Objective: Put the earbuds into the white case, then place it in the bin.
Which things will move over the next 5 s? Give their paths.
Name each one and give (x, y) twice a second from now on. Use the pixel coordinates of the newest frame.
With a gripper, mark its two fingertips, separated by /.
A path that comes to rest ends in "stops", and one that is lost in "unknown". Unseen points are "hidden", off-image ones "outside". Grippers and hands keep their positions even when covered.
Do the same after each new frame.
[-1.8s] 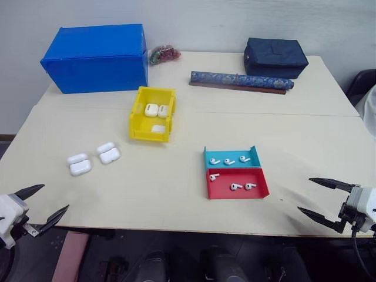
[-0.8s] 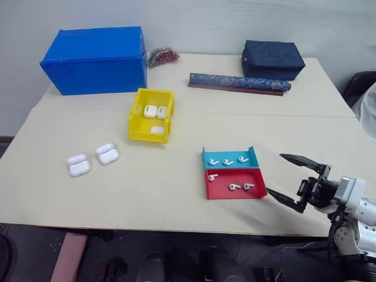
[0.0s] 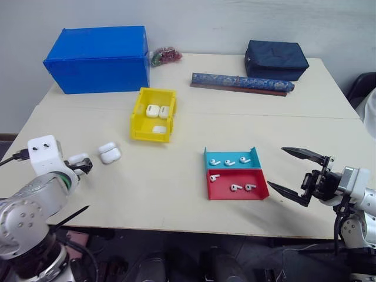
white earbud charging case: (79, 164) (79, 164) (79, 164) (79, 164) (79, 164) (71, 156) (162, 176) (198, 185) (194, 193) (191, 197) (190, 194)
left gripper: (63, 163)/(89, 160) (70, 172)/(102, 167) (67, 171)/(99, 165) (68, 170)/(96, 165) (69, 170)/(93, 164) (62, 162)/(85, 155) (159, 166)/(171, 190) (198, 169)/(207, 205) (194, 177)/(202, 212) (192, 182)/(197, 215) (190, 179)/(197, 211)
right gripper: (281, 148)/(267, 181) (287, 156)/(273, 187) (294, 162)/(278, 192) (293, 161)/(278, 192) (293, 161)/(277, 192) (293, 161)/(277, 190) (334, 187)/(320, 213) (294, 183)/(288, 212) (252, 178)/(250, 199) (254, 182)/(253, 196) (251, 182)/(251, 194)

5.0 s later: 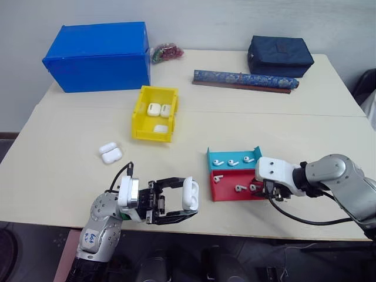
white earbud charging case: (190, 194) (189, 196) (189, 197) (191, 181) (202, 148) (207, 143) (209, 146) (208, 148) (209, 148) (207, 148) (192, 158)
white wireless earbud: (254, 188) (255, 188) (256, 187) (253, 164) (231, 136) (223, 133) (219, 134) (216, 133) (218, 137) (214, 141) (197, 152)
left gripper: (190, 179)/(197, 211) (189, 181)/(196, 213) (189, 183)/(196, 214) (190, 168)/(199, 199) (198, 138)/(211, 168) (203, 134)/(218, 164) (205, 137)/(220, 166) (204, 140)/(220, 169) (205, 139)/(220, 168) (203, 138)/(217, 169) (189, 147)/(202, 176)
right gripper: (251, 182)/(251, 194) (251, 183)/(251, 192) (251, 183)/(251, 192) (250, 159)/(249, 169) (227, 129)/(224, 141) (220, 125)/(217, 138) (216, 125)/(212, 138) (213, 124)/(210, 136) (218, 127)/(214, 141) (229, 124)/(222, 152) (290, 156)/(277, 182)

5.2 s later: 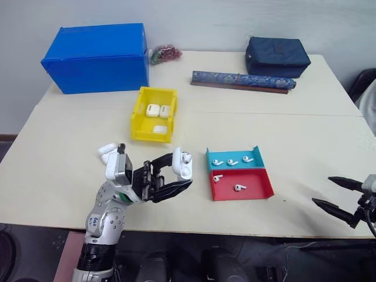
white earbud charging case: (182, 164) (183, 163) (184, 164) (185, 164) (184, 163) (184, 164) (186, 161) (194, 149) (200, 150) (200, 151) (193, 151)
white wireless earbud: (187, 158) (187, 157) (187, 157) (188, 157) (187, 157) (188, 158) (190, 155) (197, 143) (203, 143) (203, 144) (197, 144)
white wireless earbud: (247, 159) (251, 160) (250, 160) (249, 160) (248, 160) (248, 160) (245, 157) (231, 138) (211, 146) (206, 153) (199, 154)
left gripper: (180, 153)/(192, 181) (181, 153)/(194, 179) (182, 153)/(195, 179) (182, 154)/(196, 180) (182, 153)/(196, 179) (182, 154)/(196, 180) (183, 151)/(198, 177) (190, 139)/(205, 165) (196, 140)/(210, 167) (196, 141)/(210, 167) (192, 141)/(202, 165)
right gripper: (328, 178)/(311, 199) (257, 148)/(257, 163) (250, 151)/(251, 164) (244, 153)/(246, 165) (245, 154)/(246, 165) (246, 155)/(247, 163) (243, 152)/(243, 160) (227, 135)/(228, 144) (209, 141)/(207, 151) (203, 146)/(201, 158) (227, 147)/(227, 162)

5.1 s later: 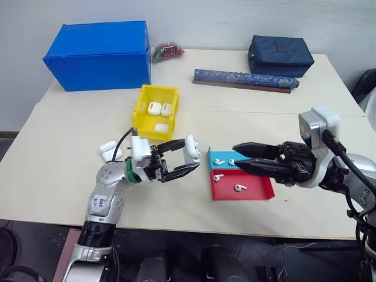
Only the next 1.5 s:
white earbud charging case: (192, 150) (180, 146) (160, 134) (140, 122)
left gripper: (190, 140)/(200, 164) (175, 139)/(187, 156) (153, 129)/(168, 141) (132, 119)/(149, 125)
right gripper: (233, 147)/(234, 163) (244, 145)/(238, 160) (265, 146)/(251, 168) (287, 148)/(265, 177)

